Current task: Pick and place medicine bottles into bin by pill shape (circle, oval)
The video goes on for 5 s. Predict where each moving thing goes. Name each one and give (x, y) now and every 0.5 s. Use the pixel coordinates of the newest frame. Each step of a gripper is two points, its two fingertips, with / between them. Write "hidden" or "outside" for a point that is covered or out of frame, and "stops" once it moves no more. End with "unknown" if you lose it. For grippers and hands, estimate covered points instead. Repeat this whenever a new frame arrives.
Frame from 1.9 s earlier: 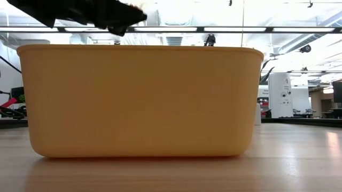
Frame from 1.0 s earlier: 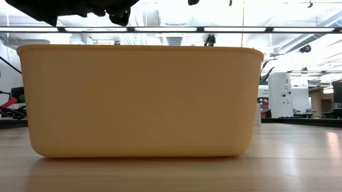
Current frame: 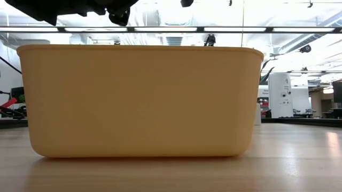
clear medicine bottle with red pills: hidden hidden hidden (159, 20) (159, 20) (159, 21) (157, 28) hidden hidden hidden hidden
robot's left gripper: outside outside (144, 5)/outside (156, 2)/outside (165, 5)/outside (164, 3)/outside (162, 15)/(161, 12) (144, 40)/(146, 39) (130, 68)/(133, 67) (128, 83)/(131, 83) (128, 96)/(131, 96)
robot's right gripper: outside outside (147, 0)/(150, 4) (157, 22)/(159, 26) (157, 22)/(160, 26) (156, 22)/(159, 26) (164, 7)/(170, 18) (195, 7)/(198, 15) (203, 24)/(206, 31) stops

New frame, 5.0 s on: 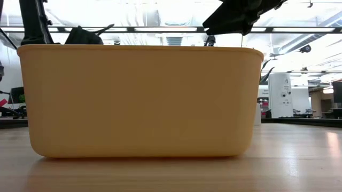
robot's left gripper: (128, 96)/(131, 96) (128, 95)/(132, 95) (127, 93)/(134, 93) (131, 52)/(137, 50) (116, 25)/(117, 21) (101, 32)/(101, 31) (93, 32)/(93, 32) (90, 39)/(90, 39) (90, 50)/(90, 50) (90, 51)/(90, 51) (91, 54)/(91, 54)
robot's right gripper: (202, 26)/(206, 33) (202, 26)/(206, 33) (203, 27)/(206, 34) (208, 30)/(209, 35) (227, 27)/(225, 33) (237, 37)/(234, 43) (253, 39)/(249, 44) (262, 42)/(257, 47) (267, 51)/(262, 56) (264, 53)/(262, 60) (264, 54)/(262, 60)

